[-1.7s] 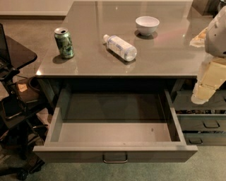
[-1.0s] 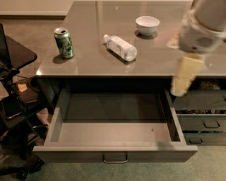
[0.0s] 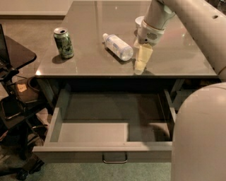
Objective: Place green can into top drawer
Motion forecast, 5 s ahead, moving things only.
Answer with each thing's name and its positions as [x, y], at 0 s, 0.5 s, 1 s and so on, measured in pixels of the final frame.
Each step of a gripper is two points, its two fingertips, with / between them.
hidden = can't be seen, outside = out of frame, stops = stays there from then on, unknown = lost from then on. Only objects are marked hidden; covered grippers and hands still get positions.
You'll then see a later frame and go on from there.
robot gripper: [138, 72]/[135, 45] [144, 63]/[143, 35] [150, 53]/[150, 26] [153, 44]/[154, 15] [147, 36]/[151, 4] [132, 41]/[134, 6] [117, 46]/[117, 7] [98, 49]/[98, 8] [86, 48]/[87, 6] [82, 46]/[83, 4] [78, 42]/[79, 2]

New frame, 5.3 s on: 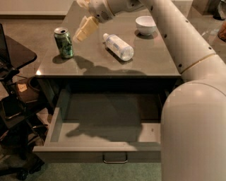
green can: [64, 43] [64, 43] [64, 43] [64, 43] [64, 43] [60, 44] [59, 44] [57, 46] [60, 47] [63, 48] [66, 47]
robot gripper: [75, 40]/[77, 1] [63, 50]/[67, 15] [58, 53]/[64, 20] [58, 53]/[65, 21] [57, 52]/[66, 21] [53, 56]/[61, 26] [49, 54]/[56, 29] [48, 48]/[55, 33] [52, 49]/[58, 34] [55, 50]/[62, 35] [56, 48]/[65, 33]

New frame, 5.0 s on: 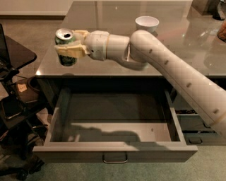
green can: [66, 47] [76, 56] [86, 66] [99, 76] [121, 86] [116, 94] [110, 111] [108, 112] [103, 114] [99, 116] [97, 118]
robot gripper: [56, 48]/[65, 33] [66, 57]/[75, 43] [76, 66]/[86, 53] [89, 76]/[100, 63] [111, 86]/[122, 74] [106, 94]/[117, 81] [99, 112]/[108, 98] [96, 114]/[106, 100] [92, 116]/[102, 102] [88, 118]/[98, 105] [87, 119]/[96, 107]

